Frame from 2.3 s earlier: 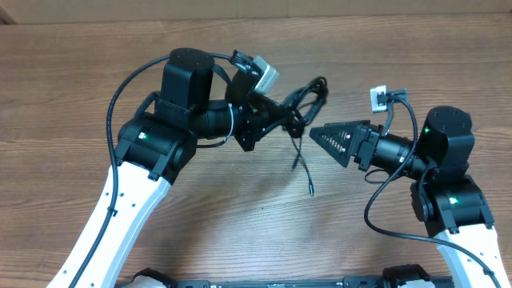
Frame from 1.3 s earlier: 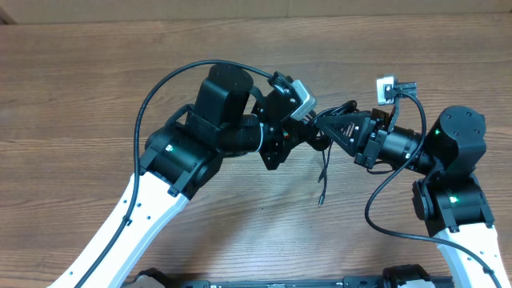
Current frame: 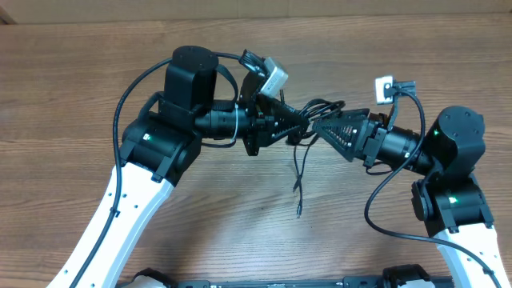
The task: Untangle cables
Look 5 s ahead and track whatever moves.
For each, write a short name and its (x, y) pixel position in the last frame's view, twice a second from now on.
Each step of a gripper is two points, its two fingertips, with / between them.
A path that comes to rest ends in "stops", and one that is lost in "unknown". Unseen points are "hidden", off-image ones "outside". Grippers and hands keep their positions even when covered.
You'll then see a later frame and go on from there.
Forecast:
tangled black cables: (308, 128) (320, 125) (325, 128) (329, 138) (331, 142) (325, 154) (314, 176) (285, 165) (255, 141) (260, 156) (288, 178)
robot's left gripper: (307, 121)/(307, 121) (317, 132)/(317, 132) (301, 116)/(301, 116) (313, 126)/(313, 127) (329, 123)/(329, 123) (325, 119)/(325, 119) (309, 157)/(310, 157) (284, 136)/(285, 136) (237, 123)/(237, 123) (251, 137)/(252, 137) (285, 157)/(285, 158)
robot's right gripper: (315, 124)/(320, 117) (321, 109)/(322, 107) (318, 117)/(318, 117) (316, 151)/(316, 151) (316, 158)/(316, 158) (313, 150)/(313, 150) (312, 157)/(312, 157) (315, 166)/(307, 142) (310, 120)/(321, 119) (339, 136)/(378, 114) (325, 173)/(349, 130)

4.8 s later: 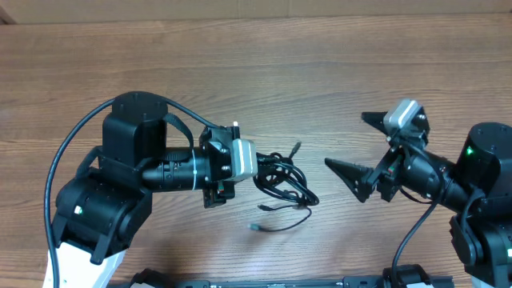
tangled black cables: (282, 181) (297, 173) (310, 177) (322, 182) (337, 156) (351, 130) (356, 126) (359, 124) (359, 129) (355, 133) (324, 113)
robot's left gripper: (276, 165)/(276, 165) (295, 143)/(295, 143) (317, 151)/(317, 152) (330, 162)/(330, 162) (322, 131)/(333, 183) (314, 129)/(341, 174) (318, 113)/(363, 147) (298, 101)/(343, 127) (298, 102)/(336, 123) (325, 117)/(337, 125) (288, 93)/(288, 93)
robot's right gripper: (328, 159)/(359, 117) (323, 185)/(342, 138) (323, 186)/(340, 140) (326, 176)/(336, 150) (334, 158)/(334, 157) (363, 105)/(363, 105) (368, 102)/(368, 102) (363, 109)/(363, 109) (355, 107)/(355, 107) (346, 107)/(346, 107) (336, 109)/(336, 109)

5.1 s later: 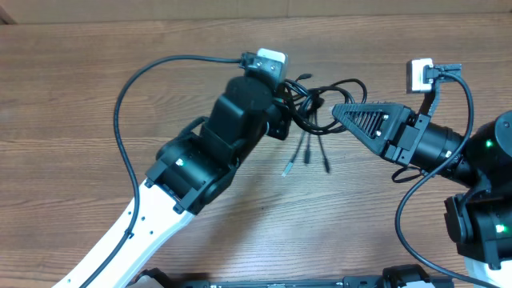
tangled black cables: (318, 109) (299, 93) (280, 78) (294, 86) (308, 93) (312, 98) (313, 101) (313, 107) (320, 103) (317, 80) (258, 108)
robot's left gripper: (281, 84)/(281, 84) (262, 48)/(262, 49) (237, 60)/(238, 60) (289, 78)/(289, 78) (308, 88)/(309, 88) (315, 84)/(315, 84) (328, 93)/(328, 93) (330, 93)/(330, 93) (279, 106)/(279, 106) (280, 34)/(280, 34) (232, 86)/(232, 86)
robot's right gripper: (335, 110)/(335, 110) (326, 129)/(326, 129) (312, 106)/(325, 121) (312, 104)/(318, 108) (315, 98)/(322, 100) (314, 105)/(320, 109) (310, 103)/(316, 106) (302, 113)/(302, 113) (370, 94)/(370, 94) (367, 106)/(367, 106) (430, 93)/(430, 93)

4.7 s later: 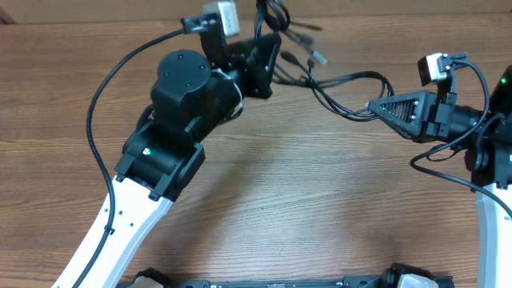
tangled black cables: (314, 72) (220, 132) (271, 151) (307, 164) (305, 161) (298, 154) (302, 156) (296, 155) (290, 171) (292, 164) (293, 157)
robot's left gripper: (277, 38)/(277, 38) (215, 81)/(215, 81) (308, 98)/(308, 98) (304, 130)/(304, 130) (309, 130)/(309, 130) (294, 112)/(294, 112) (306, 123)/(307, 123) (285, 111)/(285, 111) (274, 146)/(275, 146) (262, 125)/(262, 125) (285, 124)/(285, 124)
robot's right gripper: (369, 107)/(369, 107) (464, 91)/(462, 94) (435, 78)/(417, 101) (331, 110)/(335, 116) (313, 126)/(317, 125) (313, 126)/(316, 126) (315, 123)/(315, 123) (312, 150)/(312, 149) (314, 143)/(314, 143) (322, 172)/(308, 131) (309, 130)/(328, 112)

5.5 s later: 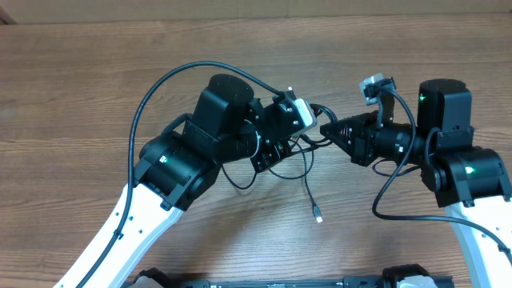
tangled black cables: (294, 150) (290, 156) (286, 160) (280, 158) (267, 157) (226, 151) (251, 150) (275, 148) (296, 148) (302, 152) (308, 155)
robot's left gripper: (299, 128)/(299, 128) (275, 124)/(275, 124) (278, 126)/(279, 126) (269, 123)/(269, 123) (248, 125)/(248, 125) (226, 119)/(227, 119) (285, 114)/(285, 114) (299, 118)/(299, 119) (308, 126)/(308, 126) (317, 139)/(317, 139) (324, 150)/(324, 150)
robot's right gripper: (323, 129)/(323, 129) (310, 133)/(310, 133) (311, 137)/(311, 137) (312, 140)/(312, 139) (312, 146)/(312, 146) (308, 137)/(321, 112) (305, 132)/(322, 124) (302, 130)/(320, 117) (308, 117)/(330, 107) (318, 107)/(340, 103) (338, 106)/(338, 106)

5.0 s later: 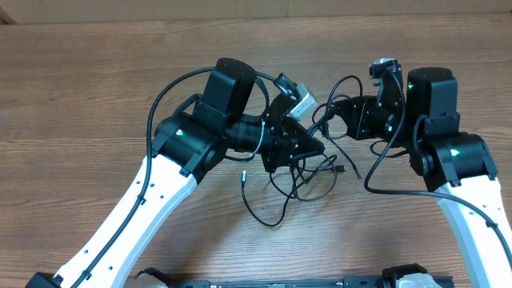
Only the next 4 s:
tangled black cables: (308, 155) (313, 158) (284, 165) (271, 161) (263, 158) (268, 151) (283, 133) (276, 120) (243, 163)
robot's left gripper: (324, 150)/(324, 150) (321, 149)/(321, 149) (306, 141)/(306, 141) (286, 128)/(286, 128) (266, 128)/(266, 128) (288, 130)/(288, 130) (306, 88)/(306, 88) (263, 33)/(281, 52) (196, 106)/(240, 106)
robot's right gripper: (338, 106)/(338, 106) (354, 114)/(354, 114) (358, 119)/(358, 119) (324, 121)/(324, 121) (317, 123)/(317, 123) (322, 121)/(350, 118) (335, 146)/(370, 148) (344, 153)/(383, 158) (335, 149)/(370, 156)

